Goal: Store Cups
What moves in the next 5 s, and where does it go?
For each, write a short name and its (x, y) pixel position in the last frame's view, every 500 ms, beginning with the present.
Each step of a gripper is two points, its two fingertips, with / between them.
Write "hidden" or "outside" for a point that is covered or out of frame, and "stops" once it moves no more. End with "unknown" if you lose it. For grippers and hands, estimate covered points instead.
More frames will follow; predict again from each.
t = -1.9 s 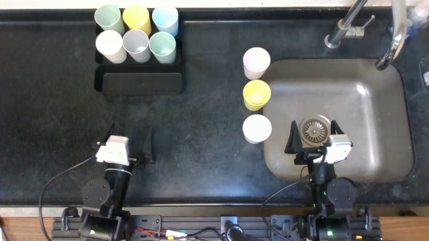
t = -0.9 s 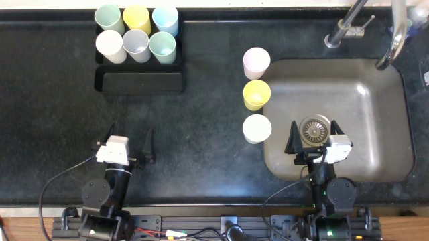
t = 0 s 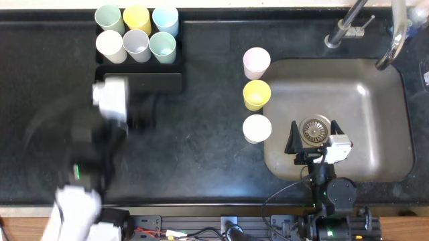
pink cup: (257, 63) (257, 63) (257, 63) (257, 63) (251, 60) (165, 39) (106, 59) (104, 65) (107, 69) (107, 74) (107, 74)
left gripper: (111, 84)/(153, 90) (204, 3)/(240, 15) (220, 42)/(249, 46) (231, 55)/(252, 60) (234, 55)/(243, 58) (149, 36)/(152, 39) (88, 59)/(91, 62) (87, 67)/(90, 70) (90, 68)/(93, 72) (102, 65)/(87, 79) (115, 48)/(88, 72)

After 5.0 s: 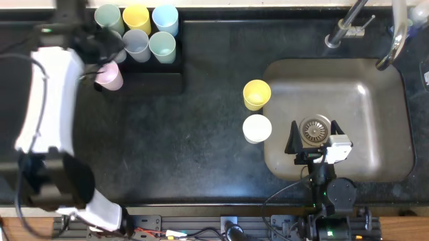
yellow cup: (257, 95) (257, 95) (256, 94) (255, 91) (247, 92) (137, 65) (132, 65) (133, 70) (134, 72) stops
left gripper: (115, 48)/(88, 72) (236, 71)/(252, 91) (239, 76)/(252, 92) (243, 82)/(248, 88) (235, 85)/(238, 89) (121, 62)/(123, 66) (115, 63)/(118, 67) (118, 67)/(120, 71) (119, 69)/(121, 74) (133, 65)/(115, 82) (123, 82)/(122, 96)

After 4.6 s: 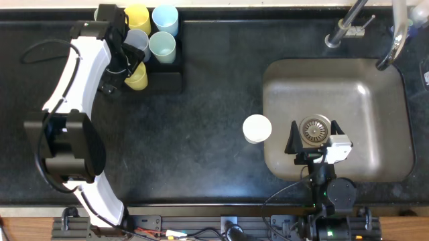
left gripper: (136, 64)/(114, 84) (120, 87)/(124, 99) (104, 109)/(134, 113) (105, 123)/(143, 124) stops
right gripper: (294, 120)/(334, 120) (294, 120)/(334, 120) (294, 120)/(334, 120) (294, 120)/(334, 120) (294, 120)/(334, 120) (294, 120)/(334, 120) (294, 120)/(334, 120) (300, 128)/(343, 125) (292, 130)/(332, 124) (261, 125)/(292, 111) (262, 124)/(287, 111)

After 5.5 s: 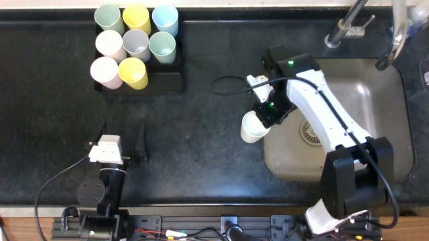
white cup: (255, 127) (219, 105) (183, 83) (162, 70) (163, 74) (167, 79) (167, 78) (169, 77) stops
right gripper: (264, 118)/(268, 116) (227, 98)/(231, 95) (190, 77)/(194, 74) (168, 64)/(171, 62) (169, 68)/(173, 65) (169, 77)/(178, 69) (181, 80)/(204, 65) (222, 72)/(257, 58) (270, 94)/(314, 84) (307, 97)/(347, 109) (329, 101)/(368, 121)

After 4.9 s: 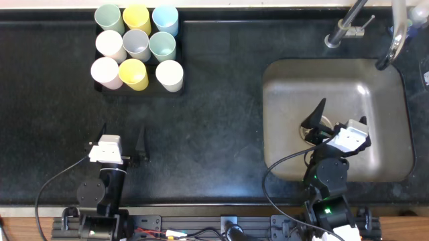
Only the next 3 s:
right gripper: (325, 98)/(365, 116) (345, 114)/(382, 139) (348, 128)/(384, 152) (340, 125)/(377, 147) (309, 121)/(345, 128) (289, 121)/(325, 119) (288, 121)/(324, 119)

